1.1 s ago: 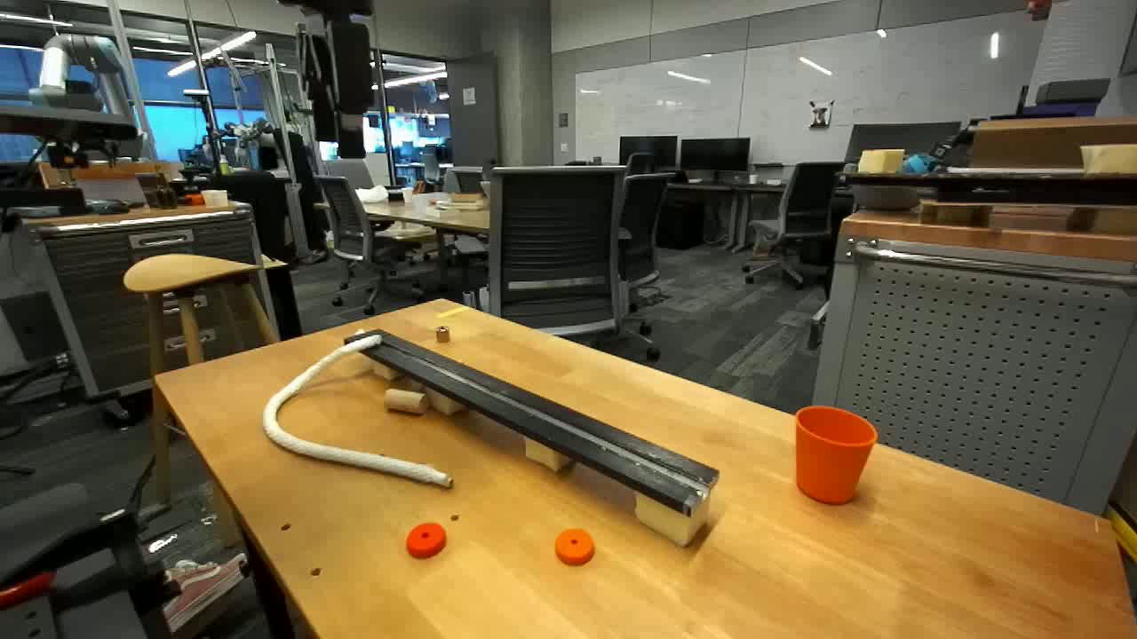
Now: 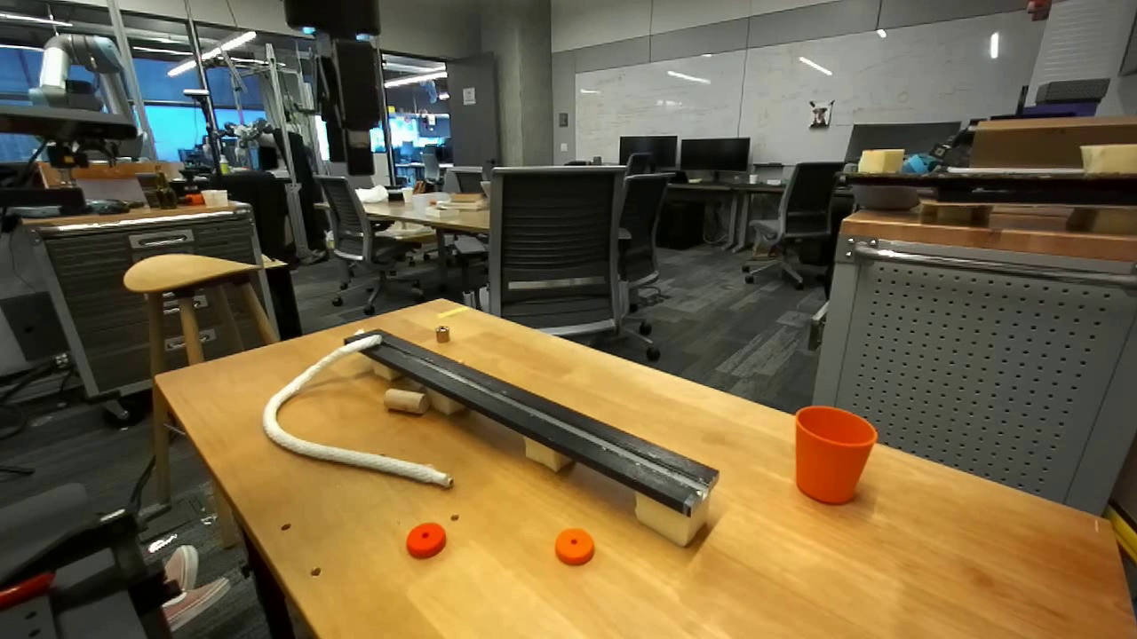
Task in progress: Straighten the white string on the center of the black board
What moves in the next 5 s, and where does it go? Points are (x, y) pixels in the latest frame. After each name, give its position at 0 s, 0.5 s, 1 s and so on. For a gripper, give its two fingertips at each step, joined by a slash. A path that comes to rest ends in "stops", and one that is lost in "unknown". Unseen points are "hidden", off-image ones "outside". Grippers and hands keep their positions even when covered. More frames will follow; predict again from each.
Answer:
white rope: (334, 422) (334, 422) (334, 422) (334, 422) (334, 422) (334, 422) (334, 422) (334, 422) (334, 422) (334, 422) (357, 419)
gripper: (363, 173)/(343, 163) (374, 231)/(372, 222) (379, 266)/(383, 255) (380, 268)/(383, 258) (358, 356)/(370, 332) (348, 432)/(368, 398) (384, 469)/(409, 427) (419, 494)/(443, 449) (443, 489)/(462, 455) (444, 484)/(449, 476) (462, 476)/(467, 470)

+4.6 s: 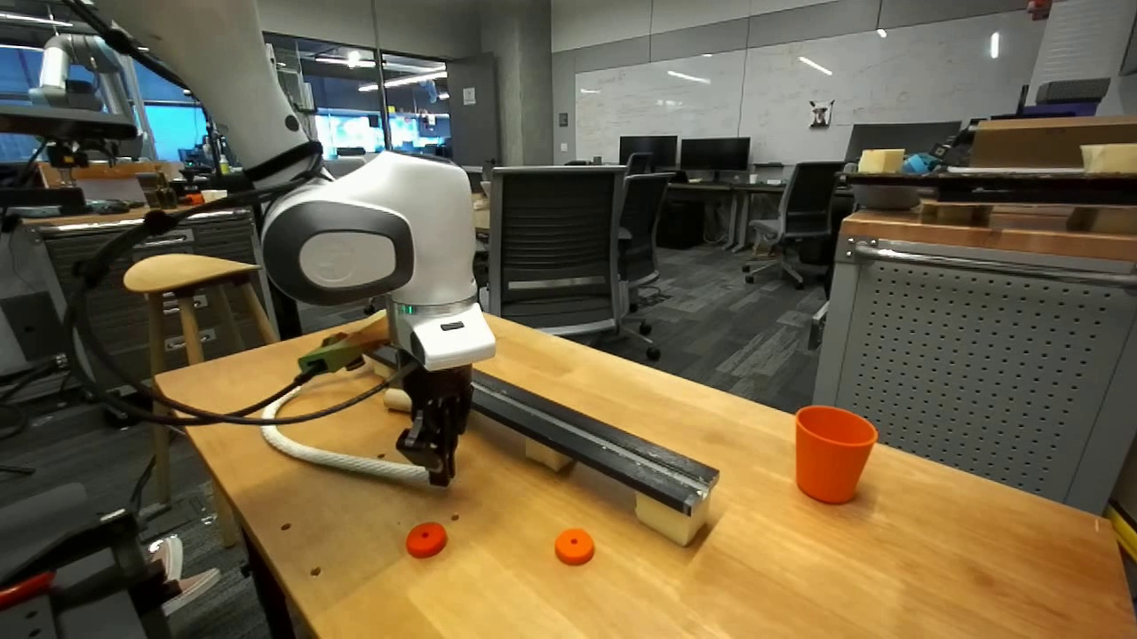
white rope: (334, 422) (363, 419) (395, 415) (454, 414) (486, 406) (512, 396) (515, 402) stops
gripper: (441, 483)/(445, 478) (477, 470)/(481, 464) (543, 435)/(547, 430) (610, 441)/(615, 436) (660, 455)/(666, 450) (677, 456)/(684, 452) (683, 476)/(690, 472) (683, 491)/(690, 487) (677, 497)/(704, 483) (663, 480)/(720, 447) (567, 412)/(608, 380)

